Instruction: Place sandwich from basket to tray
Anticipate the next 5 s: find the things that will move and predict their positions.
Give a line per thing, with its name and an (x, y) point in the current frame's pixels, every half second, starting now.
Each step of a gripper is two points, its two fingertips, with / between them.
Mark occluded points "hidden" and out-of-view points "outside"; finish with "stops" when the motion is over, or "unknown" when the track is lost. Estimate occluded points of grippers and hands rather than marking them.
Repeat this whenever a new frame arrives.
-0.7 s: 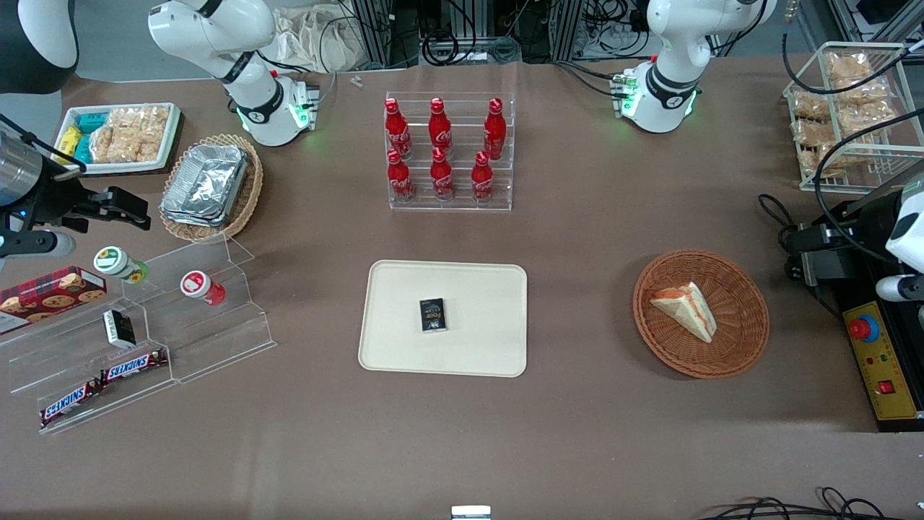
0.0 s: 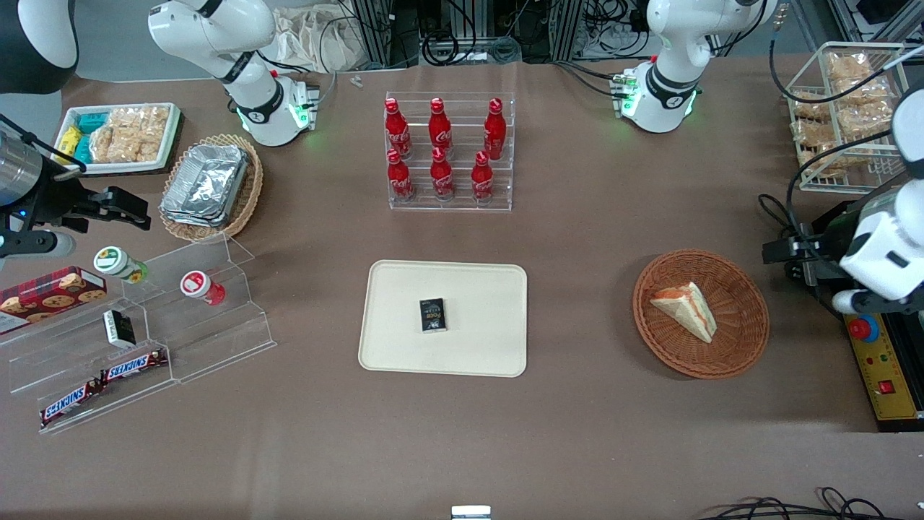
triangular wrapped sandwich: (689, 309) (689, 309) (689, 309) (689, 309) (688, 308) (698, 299) (696, 283) (627, 280) (533, 289) hidden hidden
gripper: (765, 267)/(818, 263) (717, 297)/(758, 285) (692, 302)/(728, 287) (685, 317)/(715, 297) (682, 314)/(702, 299) (697, 300)/(703, 295) (722, 279)/(729, 275) (610, 265)/(618, 265) (521, 274)/(528, 275) (515, 299)/(522, 299) (505, 305)/(513, 306)

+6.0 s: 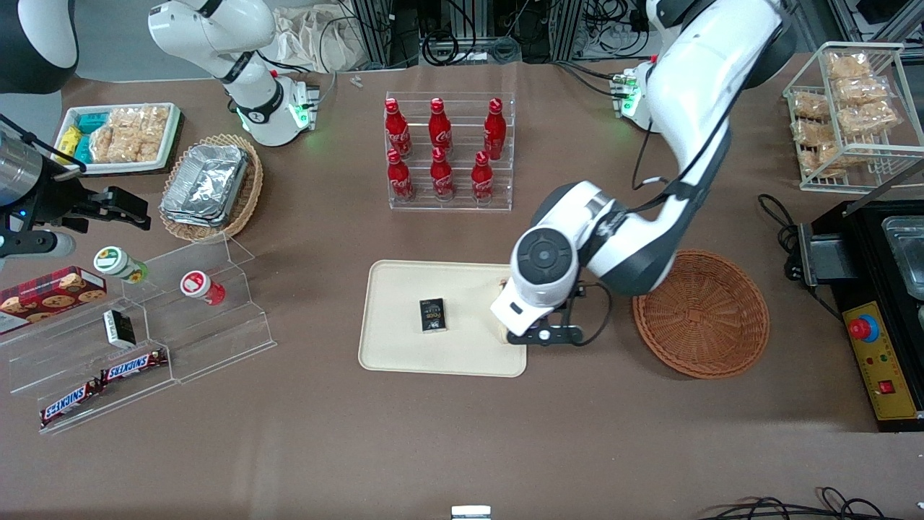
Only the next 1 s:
gripper: (522, 303)/(566, 301) (614, 282)/(666, 284) (721, 253)/(780, 252)

